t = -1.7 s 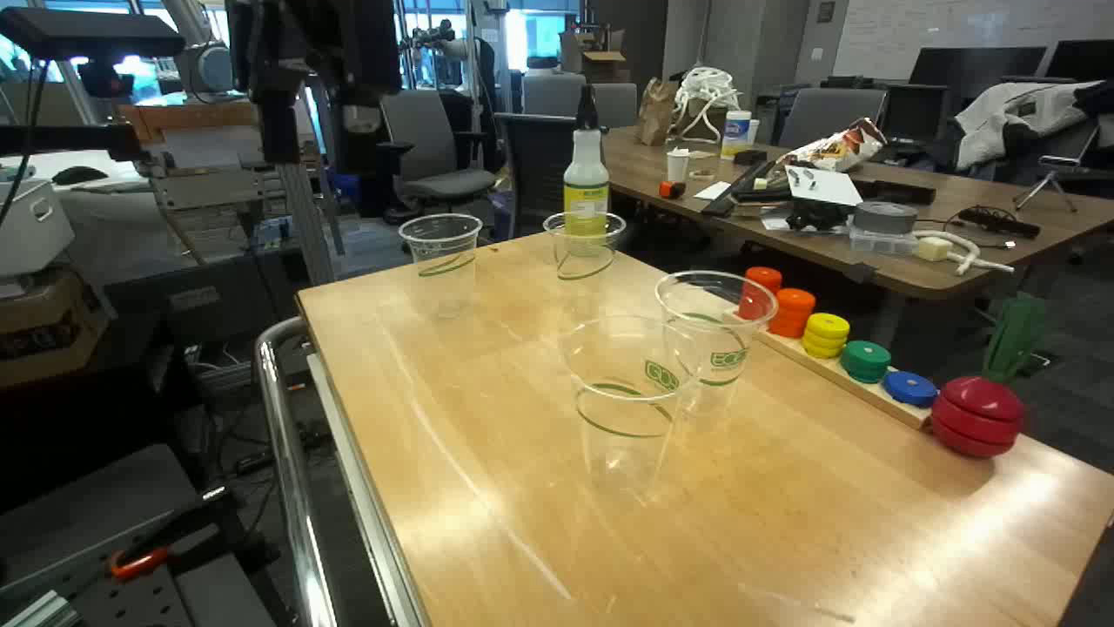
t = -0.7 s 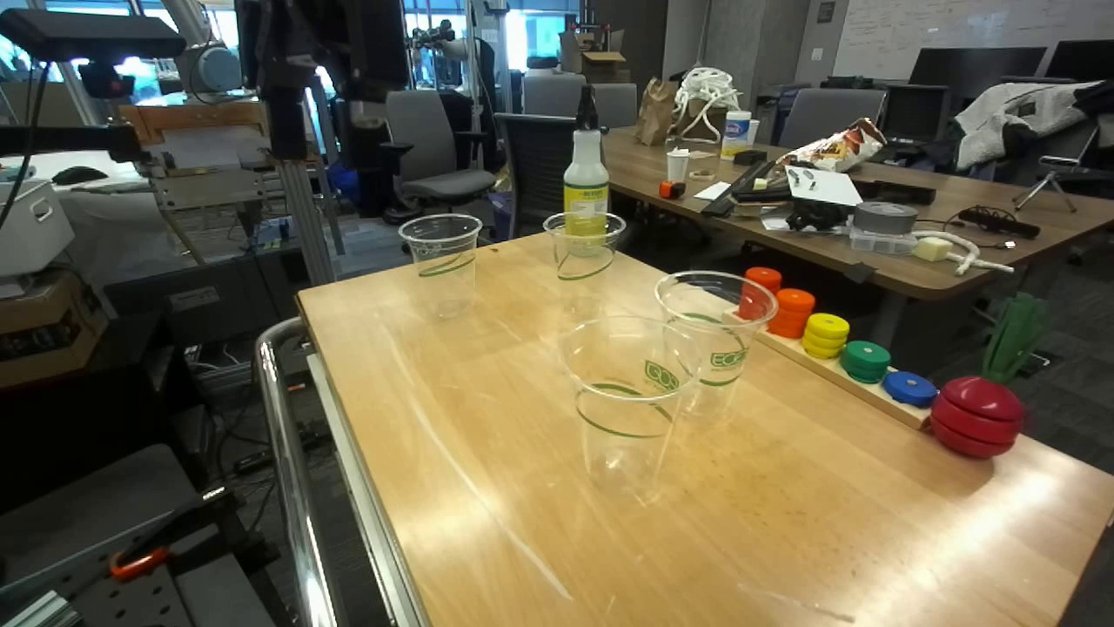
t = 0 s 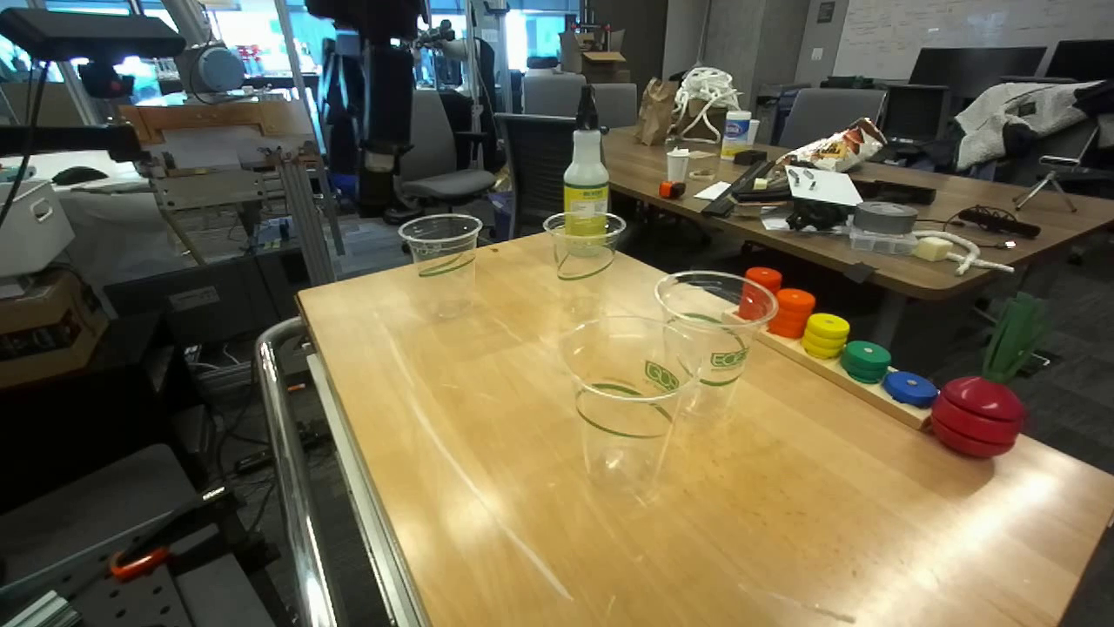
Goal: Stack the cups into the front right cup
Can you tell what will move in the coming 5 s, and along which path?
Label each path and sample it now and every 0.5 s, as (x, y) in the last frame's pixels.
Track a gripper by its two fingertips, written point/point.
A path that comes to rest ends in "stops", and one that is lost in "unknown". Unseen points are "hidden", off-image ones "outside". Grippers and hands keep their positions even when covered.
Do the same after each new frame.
clear plastic cup with green stripe: (446, 265) (441, 265) (437, 265) (434, 265) (440, 262) (453, 226) (491, 162) (537, 155) (560, 165) (571, 190) (575, 227)
gripper: (374, 202)/(344, 177) (428, 237)/(409, 212) (439, 245)/(422, 227) (432, 276)/(425, 267) (440, 255)/(439, 254) (431, 227)/(431, 225) (482, 148)/(482, 146) (535, 142)/(535, 140) (565, 158)/(566, 156) (567, 171)/(567, 170) (565, 192)/(566, 179)

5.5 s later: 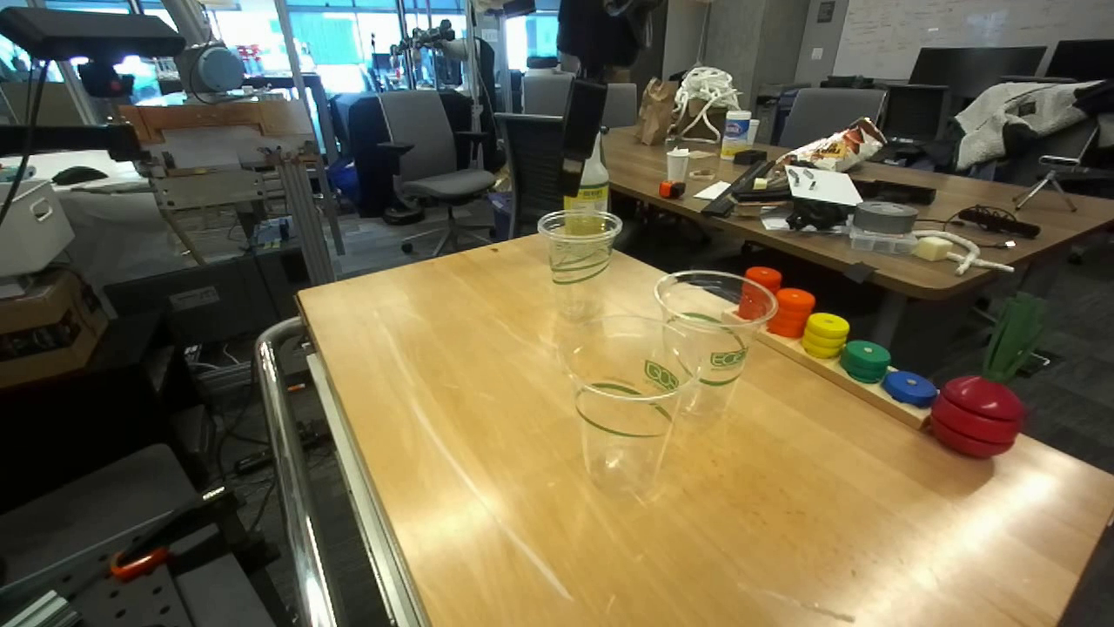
clear plastic cup with green stripe: (578, 261) (577, 262) (577, 264) (577, 263) (591, 238) (614, 162) (641, 86) (670, 127) (698, 169) (712, 213) (709, 259)
clear plastic cup with green stripe: (580, 266) (579, 268) (578, 270) (579, 271) (591, 247) (614, 171) (641, 96) (670, 137) (698, 178) (712, 222) (708, 269)
gripper: (567, 197)/(570, 173) (562, 244)/(569, 221) (556, 269)/(562, 255) (565, 256)/(568, 253) (575, 227)/(578, 225) (591, 142)/(594, 139) (600, 63)/(605, 58) (610, 169)/(614, 163) (661, 188)/(665, 182) (671, 194)/(676, 188) (665, 251)/(670, 245)

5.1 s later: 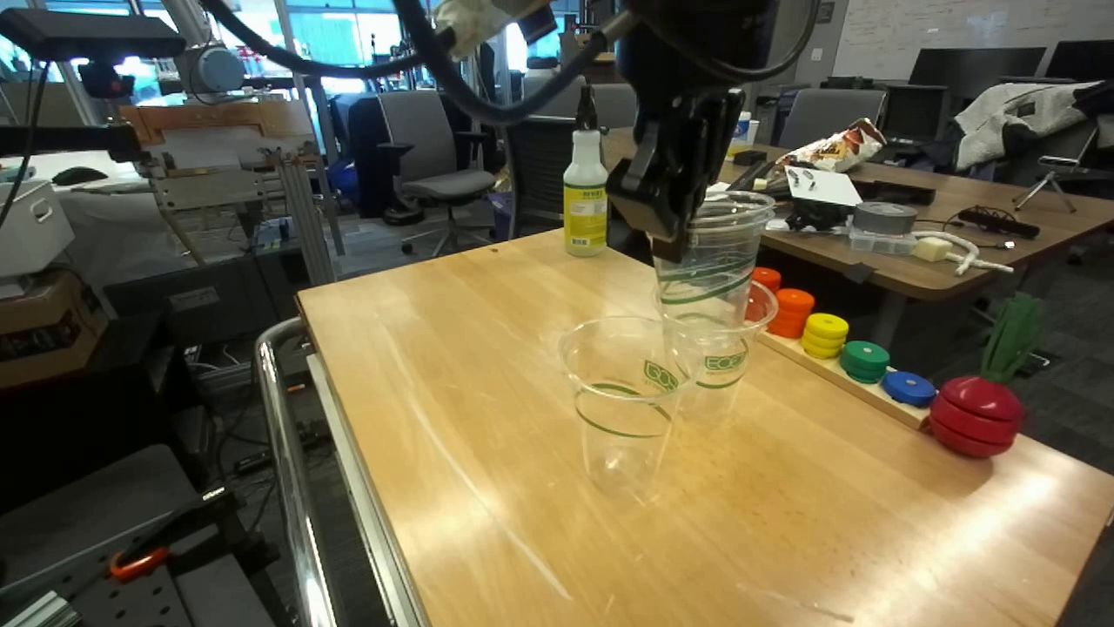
clear plastic cup with green stripe: (708, 272) (712, 334) stops
clear plastic cup with green stripe: (707, 282) (712, 341) stops
clear plastic cup with green stripe: (627, 406) (627, 406) (627, 406) (627, 406) (627, 406) (627, 406) (627, 406) (634, 403) (639, 402) (625, 408) (605, 410)
gripper: (669, 261)/(673, 256) (667, 290)/(693, 257) (659, 300)/(714, 232) (620, 304)/(707, 252) (491, 244)/(609, 214) (424, 331)/(545, 297) (490, 384)/(598, 336) (546, 420)/(627, 375) (620, 395)/(641, 381) (630, 384)/(636, 380) (595, 377)/(601, 373)

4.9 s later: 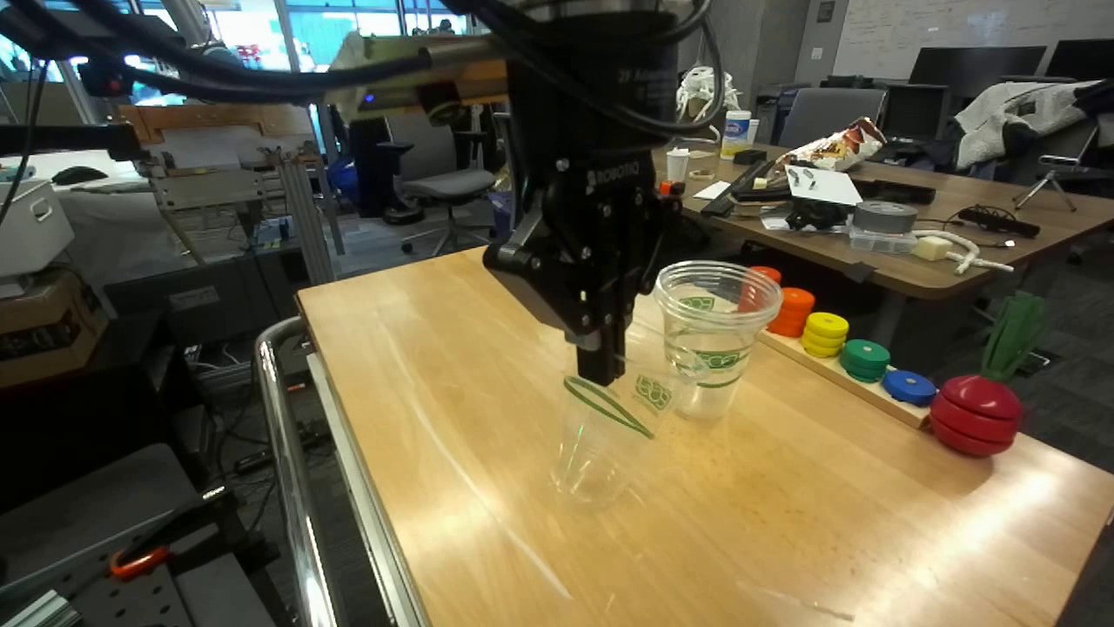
clear plastic cup with green stripe: (613, 415) (561, 358) (595, 200) (693, 71) (729, 121) (727, 150) (713, 196) (709, 238) (722, 271) (722, 279) (714, 285)
gripper: (600, 382)/(606, 377) (531, 323)/(537, 318) (549, 114)/(556, 110) (679, 11)/(685, 6) (709, 91)/(714, 86) (704, 107)/(710, 103) (688, 150)/(694, 146) (679, 198)/(686, 194) (697, 228)/(703, 225) (699, 242)/(705, 239) (687, 232)/(692, 229)

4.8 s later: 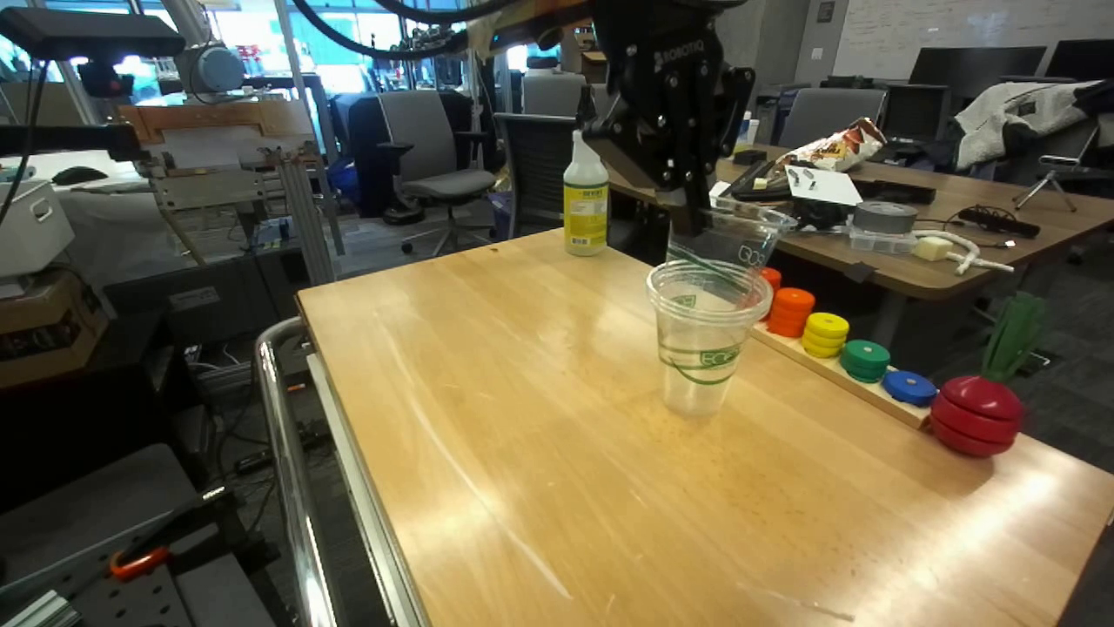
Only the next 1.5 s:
clear plastic cup with green stripe: (715, 279) (711, 296) (706, 313) (703, 324)
gripper: (693, 236)/(699, 232) (683, 233)/(688, 230) (666, 256)/(708, 232) (617, 184)/(688, 157)

